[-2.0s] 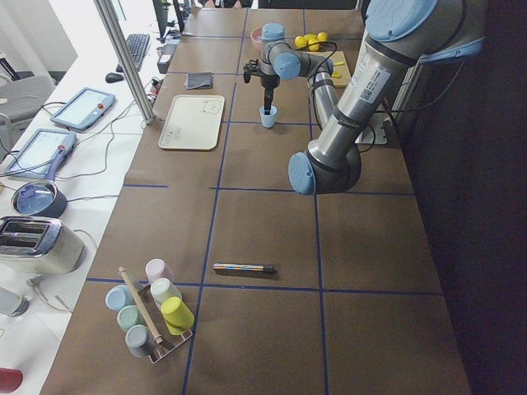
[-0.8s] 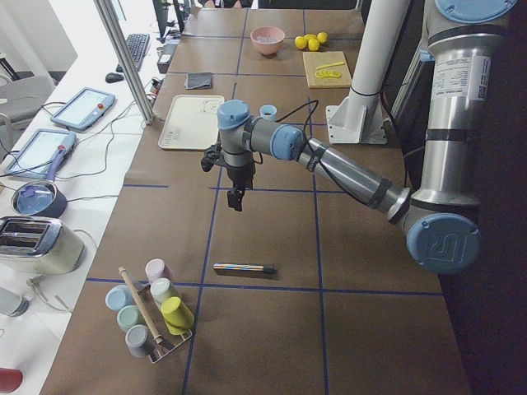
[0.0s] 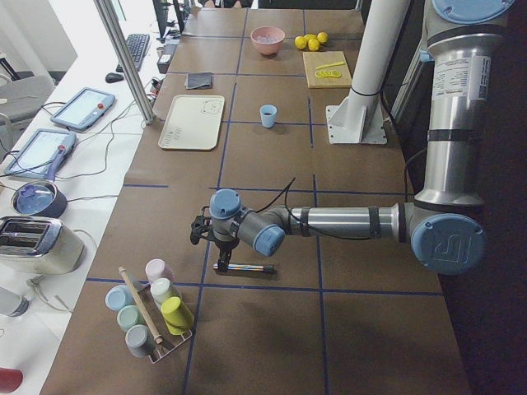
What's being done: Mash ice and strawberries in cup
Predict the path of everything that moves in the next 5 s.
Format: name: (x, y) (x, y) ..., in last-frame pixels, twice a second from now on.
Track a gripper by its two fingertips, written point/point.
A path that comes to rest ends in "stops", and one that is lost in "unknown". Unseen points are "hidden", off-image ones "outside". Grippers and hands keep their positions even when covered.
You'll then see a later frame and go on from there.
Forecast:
steel muddler with black tip: (244, 268) (244, 268) (244, 268) (243, 266) (241, 257) (233, 208) (224, 160) (231, 124) (249, 98) (257, 89) (265, 83)
robot's left gripper: (225, 268)/(231, 244) (230, 277)/(235, 253) (233, 279)/(238, 256) (233, 271)/(235, 261) (231, 263)/(233, 256) (220, 231)/(223, 225) (206, 164)/(211, 158) (225, 115)/(231, 111) (243, 87)/(250, 85) (251, 64)/(257, 62) (261, 72)/(267, 71)

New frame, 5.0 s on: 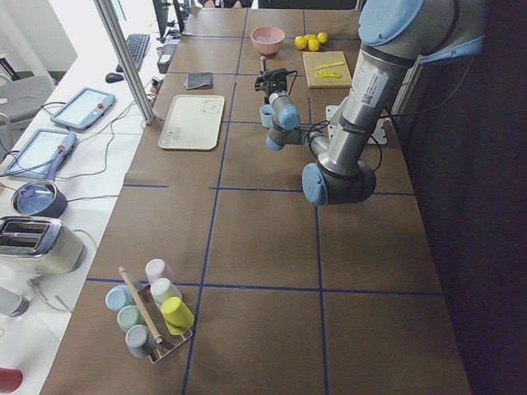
steel muddler with black tip: (265, 82) (266, 90) (267, 93) (268, 96) (264, 88) (259, 78) (252, 84) (241, 111) (231, 139) (221, 178) (216, 219)
robot's left gripper: (261, 73)/(267, 72) (263, 81)/(269, 80) (266, 86)/(272, 85) (267, 86)/(273, 85) (257, 76)/(263, 75) (252, 61)/(258, 59) (249, 71)/(255, 70) (236, 103)/(241, 103) (221, 135)/(227, 134) (206, 173)/(211, 169) (202, 227)/(205, 219)

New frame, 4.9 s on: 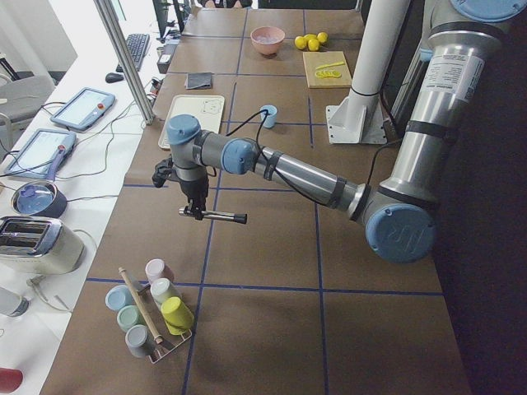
steel muddler with black tip: (213, 215) (227, 237) (239, 253) (245, 256) (252, 259) stops
robot's left gripper: (200, 217)/(203, 210) (215, 250)/(216, 242) (230, 259)/(231, 252) (239, 262)/(240, 255) (237, 264)/(241, 244) (231, 259)/(238, 236) (226, 279)/(235, 251) (231, 284)/(237, 253) (230, 283)/(236, 252) (232, 285)/(238, 254) (244, 298)/(247, 266)

